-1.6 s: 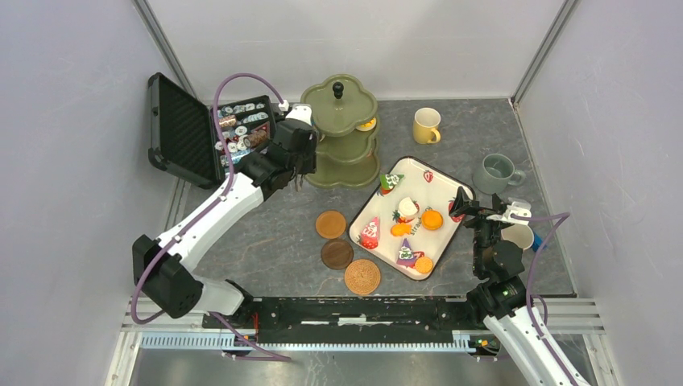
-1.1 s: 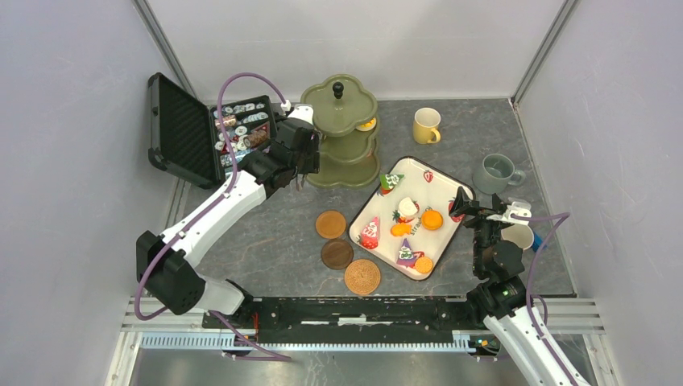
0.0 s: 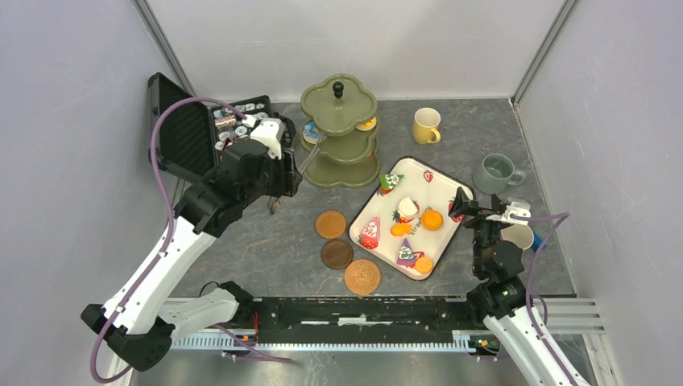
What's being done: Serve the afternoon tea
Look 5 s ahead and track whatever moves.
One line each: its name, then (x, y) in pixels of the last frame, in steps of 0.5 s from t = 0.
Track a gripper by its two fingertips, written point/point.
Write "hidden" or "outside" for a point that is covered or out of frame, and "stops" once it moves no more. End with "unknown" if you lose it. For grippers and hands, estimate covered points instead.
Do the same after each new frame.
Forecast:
metal tongs: (293, 176) (328, 187) (363, 198) (371, 200) (372, 199) (373, 198) (357, 188) (340, 178) (332, 173) stops
green cake slice: (390, 183) hidden hidden hidden hidden hidden hidden hidden (350, 143) stops
robot's left gripper: (284, 174)/(302, 177) (345, 210)/(359, 220) (363, 195)/(376, 207) (366, 195)/(379, 209) (367, 196)/(375, 205) (366, 191)/(374, 199) (348, 173)/(359, 180) (329, 174)/(340, 179) (324, 170)/(335, 175) (324, 172)/(339, 179) (324, 174)/(339, 180)

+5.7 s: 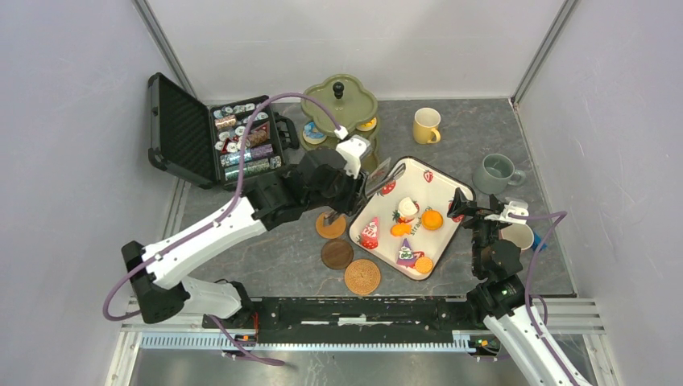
metal tongs: (363, 193) (386, 217) (387, 220) (387, 220) (387, 220) (383, 217) (374, 211) (333, 203) (304, 198) (313, 185) (316, 174)
white cream cake: (407, 208) (407, 208) (407, 208) (405, 207) (404, 205) (402, 204) hidden (350, 180) (312, 173) hidden hidden
robot's left gripper: (354, 193)/(366, 200) (378, 219)/(391, 226) (377, 221)/(391, 228) (375, 217)/(390, 225) (374, 216)/(390, 225) (376, 218)/(388, 225) (368, 210)/(379, 216) (322, 205)/(334, 208) (296, 201)/(307, 200) (306, 185)/(317, 184) (314, 171)/(324, 169)

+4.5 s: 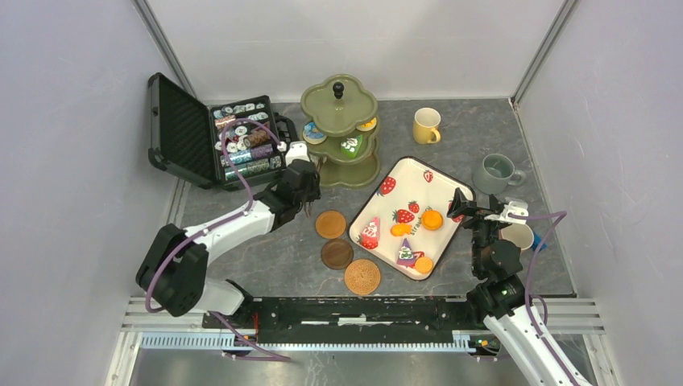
metal tongs: (313, 186) (316, 174) (320, 166) (319, 169) (309, 181) (306, 196) (327, 214) (346, 234) (352, 246) stops
robot's left gripper: (306, 185)/(317, 184) (313, 171)/(324, 169) (315, 169)/(327, 167) (314, 171)/(330, 168) (303, 177)/(320, 174) (293, 198)/(309, 195) (319, 222)/(333, 222) (336, 236)/(353, 242) (340, 245)/(357, 253) stops

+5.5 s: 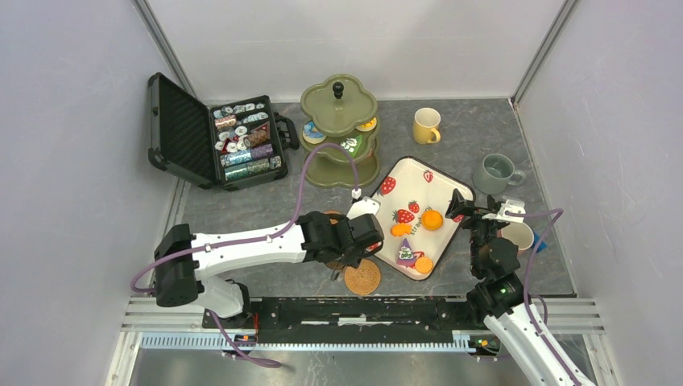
metal tongs: (353, 252) (330, 220) (317, 198) (315, 186) (314, 177) (316, 175) (318, 172) (317, 171) (309, 180) (306, 199) (353, 235)
pink cake slice: hidden hidden (329, 174) hidden hidden hidden hidden hidden (318, 157) stops
robot's left gripper: (345, 251)/(357, 256) (335, 228)/(346, 231) (304, 197)/(314, 197) (301, 184)/(311, 182) (312, 177)/(322, 175) (312, 176)/(322, 174) (311, 177)/(323, 174) (312, 174)/(327, 170) (302, 179)/(318, 175) (302, 199)/(317, 197) (342, 238)/(357, 244)

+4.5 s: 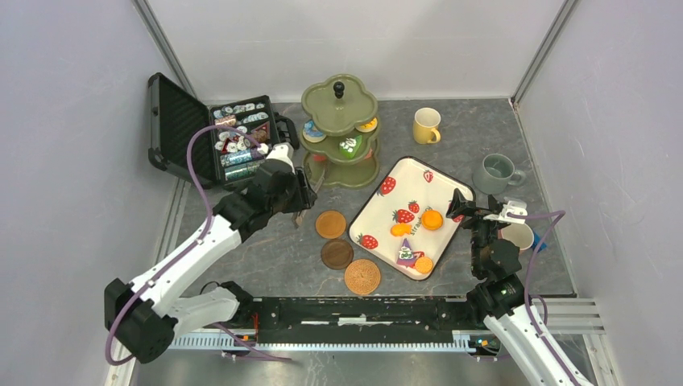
metal tongs: (305, 198) (353, 234) (379, 254) (388, 271) (388, 274) (388, 274) (375, 265) (342, 217) (345, 204) (349, 193) (354, 181)
purple cake slice: (406, 253) (406, 253) (406, 253) (406, 253) (406, 253) (406, 251) hidden (351, 188) hidden hidden hidden
robot's left gripper: (302, 199)/(317, 197) (342, 238)/(357, 243) (364, 252)/(379, 260) (375, 268)/(393, 277) (376, 271)/(394, 280) (381, 273)/(393, 279) (367, 264)/(377, 269) (335, 218)/(345, 219) (343, 200)/(353, 201) (346, 188)/(357, 188) (350, 185)/(361, 184)

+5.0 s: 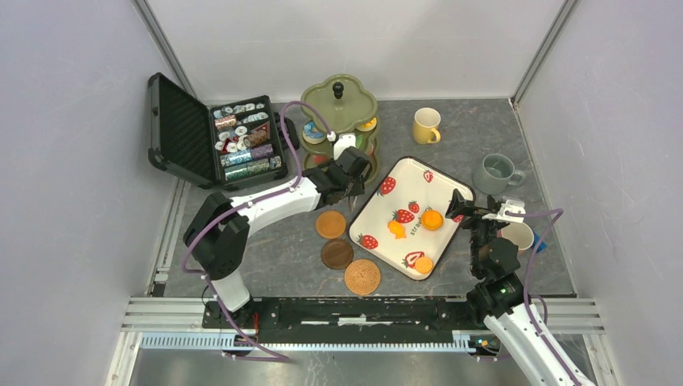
metal tongs: (354, 180) (357, 179) (357, 191) (390, 219) (403, 229) (403, 230) (390, 223) (356, 213) (327, 201) (320, 197) (318, 195)
round orange pastry: (432, 220) (432, 220) (432, 220) (432, 220) (432, 220) (431, 218) (418, 209) (382, 193) (351, 179) (341, 174) (337, 172)
robot's left gripper: (350, 185)/(361, 184) (351, 183)/(368, 181) (344, 190)/(360, 188) (385, 228)/(399, 231) (396, 234)/(406, 235) (398, 234)/(405, 235) (388, 227)/(393, 228) (350, 213)/(356, 213) (320, 208)/(324, 205) (315, 197)/(319, 194) (314, 199)/(320, 196)

